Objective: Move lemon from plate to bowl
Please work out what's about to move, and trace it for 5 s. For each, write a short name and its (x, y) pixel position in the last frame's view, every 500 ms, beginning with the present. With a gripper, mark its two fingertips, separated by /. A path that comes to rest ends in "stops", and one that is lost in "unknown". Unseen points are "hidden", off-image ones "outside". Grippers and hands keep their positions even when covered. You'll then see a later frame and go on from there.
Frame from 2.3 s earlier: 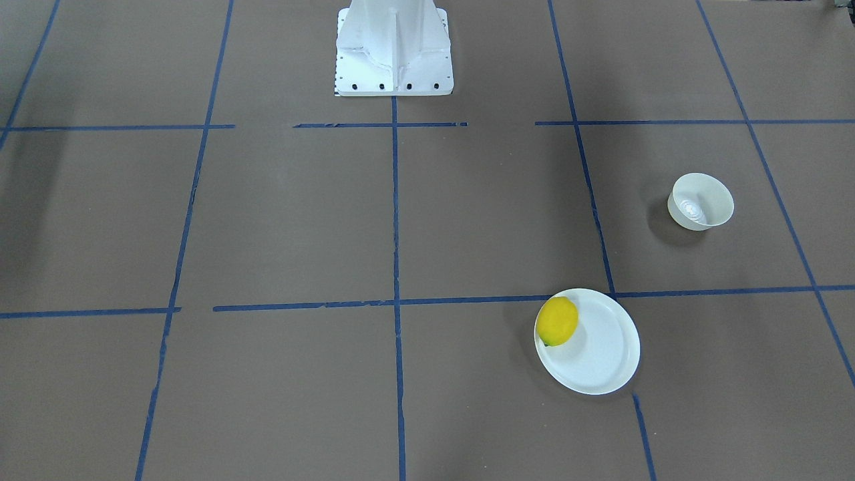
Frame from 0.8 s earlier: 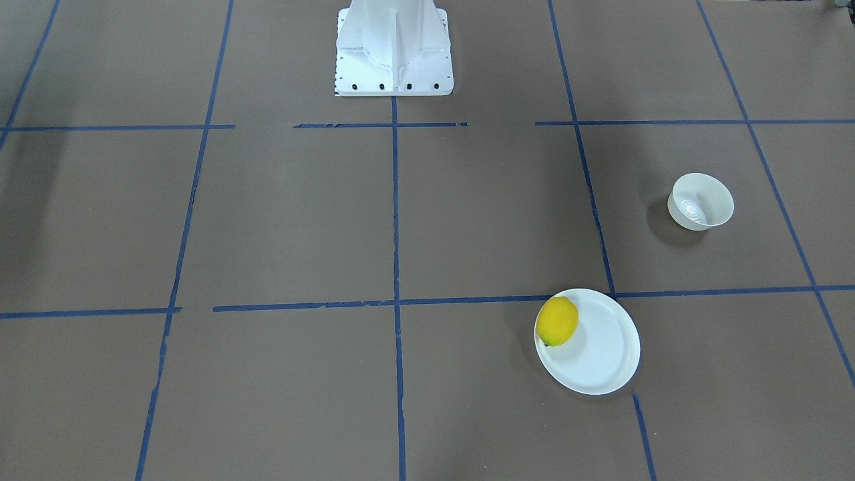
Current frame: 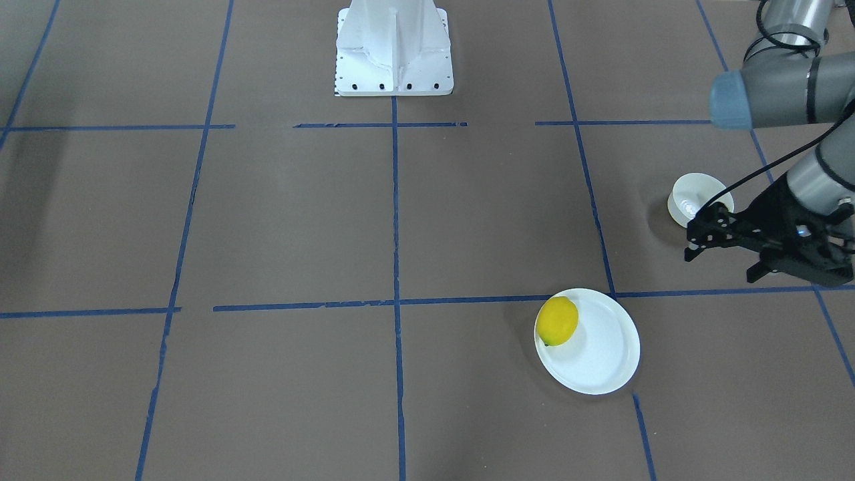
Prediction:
yellow lemon: (557, 321) (557, 321) (557, 321) (557, 321) (557, 321) (576, 325) (615, 333) (653, 341) (697, 297) (742, 228) (744, 204)
robot's left gripper: (749, 277)/(692, 257) (655, 320)/(601, 305) (614, 334)/(562, 322) (591, 339)/(541, 327) (580, 336)/(532, 325) (576, 332)/(531, 321) (575, 330)/(540, 321) (645, 341)/(607, 344) (715, 315)/(681, 326) (755, 232)/(720, 236) (767, 190)/(736, 193)

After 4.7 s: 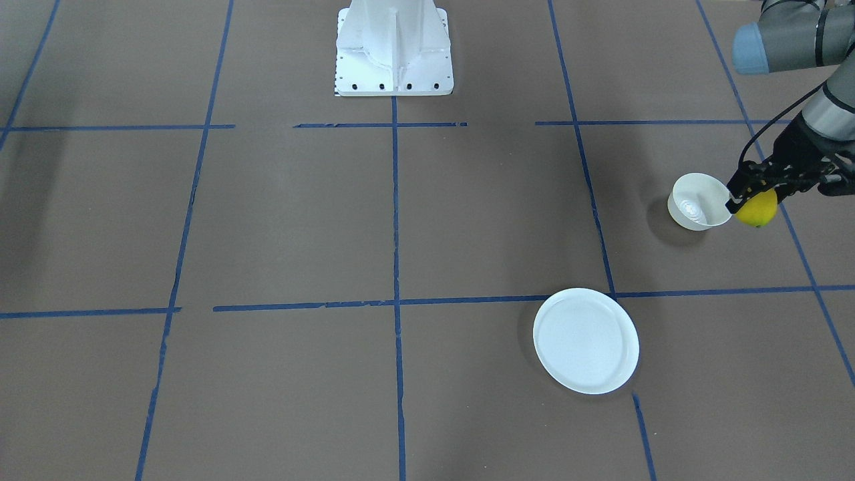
yellow lemon: (756, 206) (739, 202) (721, 199) (705, 197) (697, 198) stops
robot's left gripper: (764, 210)/(730, 213) (757, 189)/(726, 193) (719, 193)/(691, 197) (713, 200)/(684, 204) (721, 197)/(683, 200) (787, 198)/(742, 195) outside outside outside outside outside

